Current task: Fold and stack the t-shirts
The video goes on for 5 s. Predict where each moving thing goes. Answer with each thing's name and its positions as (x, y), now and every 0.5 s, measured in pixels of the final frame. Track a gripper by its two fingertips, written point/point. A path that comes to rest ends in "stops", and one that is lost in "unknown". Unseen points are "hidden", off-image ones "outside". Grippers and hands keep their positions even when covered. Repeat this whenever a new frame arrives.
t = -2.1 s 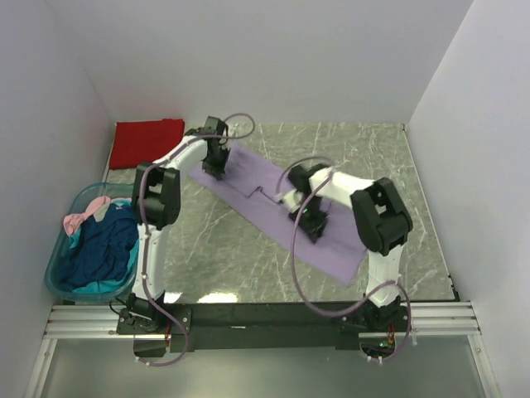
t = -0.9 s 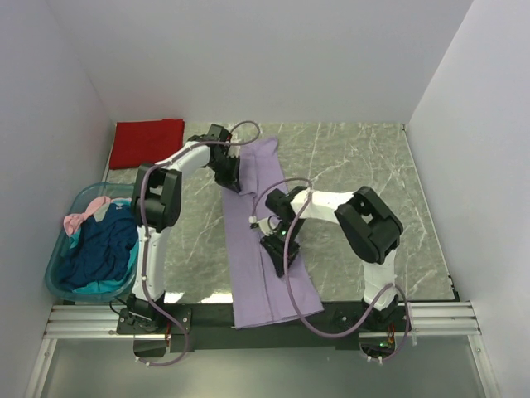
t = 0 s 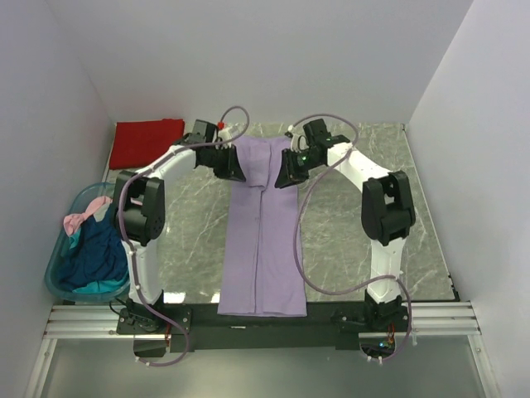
purple t-shirt: (263, 229) (264, 225) (264, 215) (263, 209) (263, 209) (263, 209) (263, 209) (263, 209) (263, 209) (263, 208) (263, 196)
robot's left gripper: (245, 180)/(246, 180) (246, 206)/(246, 206) (246, 190)/(247, 190) (234, 177)/(248, 171) (193, 112)/(216, 132) (210, 238)/(213, 267) (221, 276)/(218, 285) (227, 282)/(223, 294) (230, 282)/(229, 286) (228, 283)/(228, 283) (228, 251)/(228, 251)
robot's right gripper: (276, 186)/(279, 187) (277, 201)/(277, 201) (279, 181)/(279, 181) (277, 159)/(289, 163) (311, 122)/(336, 100) (302, 257)/(307, 232) (292, 291)/(290, 276) (291, 294)/(288, 280) (284, 286)/(284, 284) (289, 286)/(289, 286) (290, 252)/(290, 252)

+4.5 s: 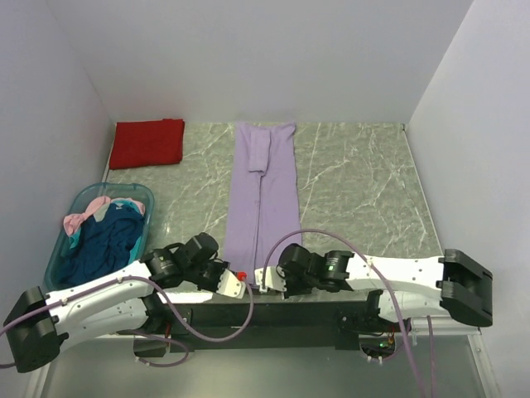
purple t-shirt: (263, 208) (263, 195) (263, 184) (263, 177) stops
robot's left gripper: (228, 282)/(228, 282) (228, 248)/(228, 248) (233, 196)/(233, 196) (234, 177)/(234, 177) (234, 167)/(235, 175) (225, 162)/(232, 172) (238, 211)/(244, 208) (233, 223)/(238, 220) (255, 230)/(257, 229) (240, 234)/(242, 232) (219, 210)/(228, 217)
robot's right gripper: (289, 286)/(289, 286) (290, 248)/(290, 248) (288, 201)/(288, 201) (285, 182)/(285, 182) (287, 182)/(286, 170) (288, 163)/(293, 154) (271, 208)/(275, 207) (282, 220)/(285, 220) (264, 231)/(266, 231) (278, 236)/(280, 237) (291, 216)/(300, 209)

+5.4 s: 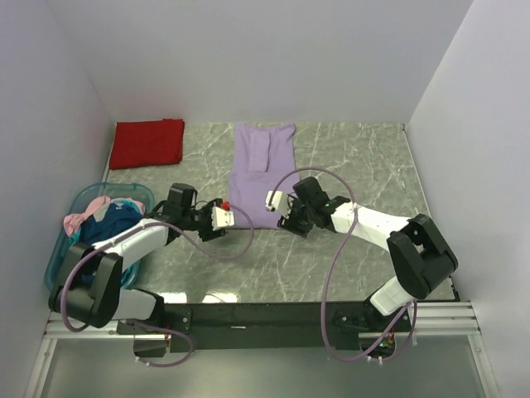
purple t-shirt: (264, 177) (264, 177) (264, 177) (264, 178) (263, 180) (262, 189) (265, 223) (263, 220) (263, 232) (258, 257) (258, 257)
robot's left gripper: (226, 216)/(228, 232) (234, 221)/(233, 233) (233, 223)/(233, 227) (233, 225)/(233, 226) (230, 214)/(230, 214) (226, 231)/(226, 231) (226, 231)/(226, 231) (231, 195)/(231, 195) (228, 222)/(228, 222) (226, 222)/(227, 232) (254, 235)/(253, 245)
robot's right gripper: (292, 230)/(296, 215) (294, 229)/(296, 218) (294, 231)/(295, 219) (293, 231)/(293, 225) (297, 212)/(297, 212) (303, 225)/(303, 225) (307, 227)/(307, 227) (296, 201)/(296, 201) (293, 220)/(293, 220) (292, 216)/(294, 213) (273, 206)/(274, 206)

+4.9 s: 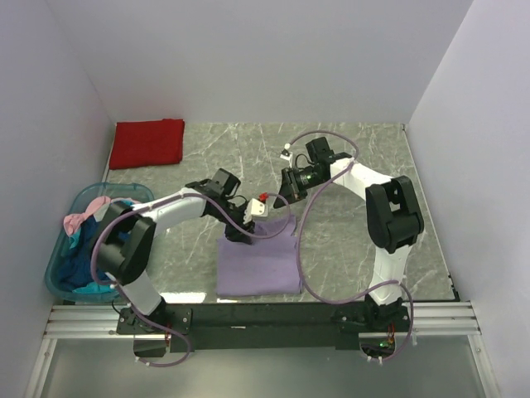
robot's left gripper: (253, 234)/(252, 243) (255, 234)/(254, 245) (256, 238)/(256, 240) (257, 244)/(257, 244) (256, 236)/(256, 236) (254, 224)/(254, 224) (255, 217)/(255, 217) (257, 211)/(257, 211) (255, 201)/(255, 210) (228, 191)/(234, 199) (222, 206)/(229, 206)
robot's right gripper: (274, 206)/(274, 206) (272, 206)/(272, 206) (271, 208)/(272, 208) (260, 218)/(260, 218) (253, 232)/(253, 232) (253, 232)/(253, 233) (253, 233)/(253, 233) (254, 233)/(254, 233) (259, 225)/(260, 225) (277, 184)/(284, 182) (289, 216)/(298, 216)

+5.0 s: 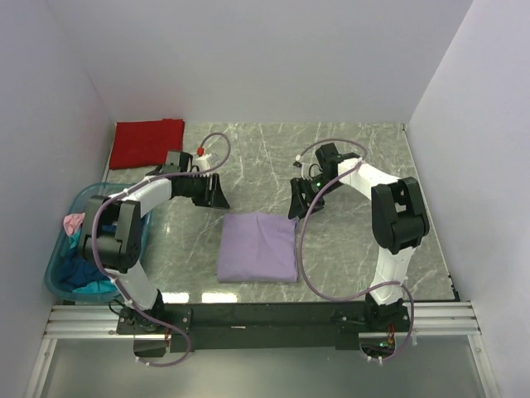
purple t-shirt: (258, 247) (258, 247) (258, 247) (258, 244) (258, 233) (259, 223) (259, 220) stops
robot's left gripper: (222, 206)/(230, 207) (222, 216)/(230, 215) (224, 217)/(229, 216) (226, 215)/(226, 215) (220, 204)/(220, 204) (211, 188)/(220, 186) (248, 190)/(248, 190) (234, 192)/(234, 191) (251, 205)/(251, 205) (232, 210)/(235, 207) (245, 232)/(249, 230)
robot's right gripper: (289, 217)/(298, 217) (286, 217)/(293, 218) (287, 220)/(293, 220) (292, 221)/(292, 221) (297, 201)/(297, 201) (290, 181)/(303, 180) (263, 183)/(265, 184) (277, 186)/(278, 187) (260, 205)/(260, 206) (282, 209)/(284, 211) (259, 237)/(264, 239)

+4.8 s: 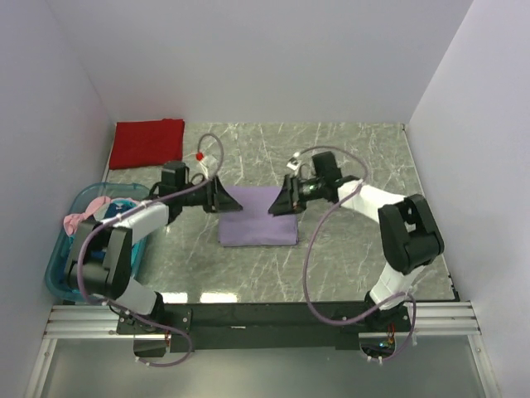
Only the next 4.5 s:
robot's left gripper: (238, 209)/(242, 208) (240, 240)/(243, 236) (229, 230)/(233, 228) (231, 245)/(235, 240) (202, 207)/(213, 204) (161, 186)/(179, 178) (159, 198)/(178, 188) (162, 207)/(180, 195) (192, 212)/(207, 197) (214, 220)/(226, 201)
robot's right gripper: (269, 212)/(273, 214) (267, 242)/(271, 245) (277, 237)/(282, 238) (272, 249)/(276, 251) (271, 217)/(280, 215) (228, 231)/(235, 222) (219, 248)/(223, 240) (225, 244)/(225, 244) (232, 224)/(232, 224) (228, 219)/(228, 219)

